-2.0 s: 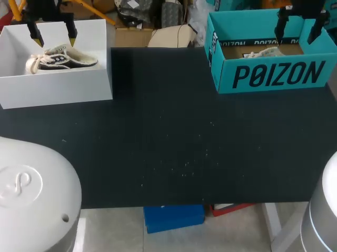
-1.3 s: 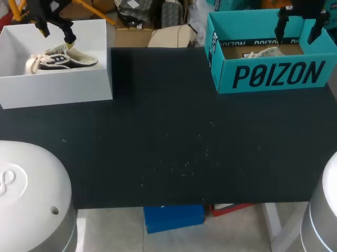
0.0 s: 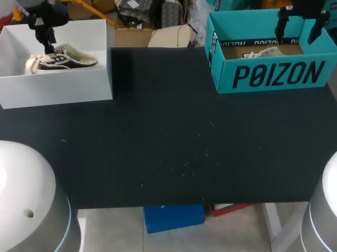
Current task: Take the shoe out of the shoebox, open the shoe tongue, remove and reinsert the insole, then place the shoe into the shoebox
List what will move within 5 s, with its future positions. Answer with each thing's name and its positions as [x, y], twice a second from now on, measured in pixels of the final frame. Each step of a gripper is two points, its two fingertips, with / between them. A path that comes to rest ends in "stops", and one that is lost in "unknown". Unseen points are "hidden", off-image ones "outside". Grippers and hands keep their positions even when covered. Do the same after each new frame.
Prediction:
black and white canvas sneaker: [62, 61] [62, 61] [62, 61] [62, 61] [61, 56] [59, 37] [85, 19] [135, 37] [154, 74] [169, 106] [166, 116]
robot's left gripper: [54, 43]/[54, 56] [58, 51]/[58, 60] [62, 60]/[62, 68] [67, 66]/[66, 73] [67, 66]/[67, 67] [61, 38]/[61, 38] [91, 19]/[91, 20] [150, 42]/[151, 43] [179, 84]/[179, 85] [174, 116]/[174, 117] [172, 122]/[171, 127]

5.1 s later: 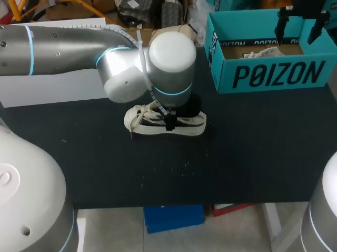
robot's left gripper: [173, 118]/[172, 126] [164, 86]/[162, 107] [143, 75]/[135, 96] [140, 76]/[132, 97] [140, 76]/[132, 97] [141, 72]/[134, 93] [126, 80]/[121, 100] stops
robot's right gripper: [280, 44]/[307, 43] [280, 44]/[307, 43] [280, 44]/[307, 43] [280, 44]/[307, 43] [280, 44]/[307, 43] [280, 44]/[307, 43] [280, 44]/[307, 43] [254, 75]/[278, 69] [235, 92]/[250, 80] [204, 120]/[209, 98] [200, 124]/[194, 101]

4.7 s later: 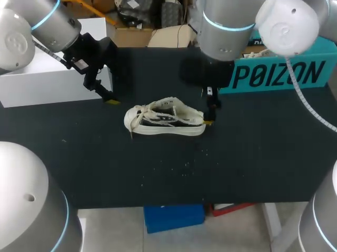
robot's left gripper: [124, 81]/[119, 102] [124, 81]/[119, 102] [124, 81]/[119, 102] [124, 81]/[119, 102] [124, 81]/[119, 102] [124, 81]/[119, 102] [124, 81]/[119, 102] [124, 81]/[119, 102] [124, 81]/[119, 101] [132, 79]/[137, 98] [137, 79]/[142, 96]
robot's right gripper: [205, 124]/[204, 101] [201, 124]/[195, 101] [201, 127]/[197, 104] [204, 128]/[202, 106] [199, 129]/[204, 110] [196, 130]/[198, 111] [191, 132]/[193, 113] [189, 133]/[191, 114] stops

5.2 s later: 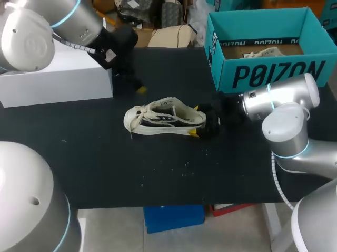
robot's left gripper: [135, 75]/[145, 90] [135, 81]/[155, 90] [138, 87]/[165, 88] [150, 97]/[177, 100] [153, 104]/[178, 112] [152, 109]/[175, 117] [160, 110]/[166, 112] [167, 108]/[167, 109] [160, 99]/[161, 99] [136, 105]/[137, 105] [118, 105]/[131, 107]

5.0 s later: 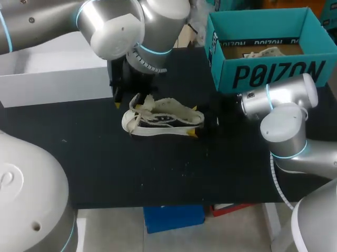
robot's left gripper: [118, 105]/[131, 107] [100, 115]/[125, 116] [107, 107]/[133, 108] [142, 88]/[149, 88] [153, 86]/[154, 86] [165, 86]/[165, 86] [167, 90]/[167, 90] [170, 94]/[170, 94] [158, 98]/[158, 98] [165, 102]/[165, 102] [170, 115]/[170, 115]

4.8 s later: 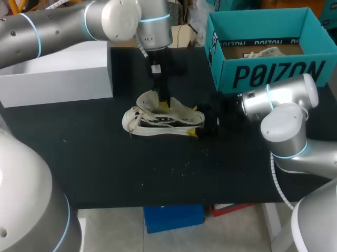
robot's left gripper: [168, 109]/[168, 109] [172, 121]/[172, 121] [171, 128]/[171, 128] [172, 129]/[172, 129] [173, 131]/[173, 131] [176, 124]/[173, 132] [172, 127]/[172, 127] [171, 130]/[171, 130] [172, 131]/[172, 131] [171, 130]/[170, 132] [169, 127]/[169, 130]

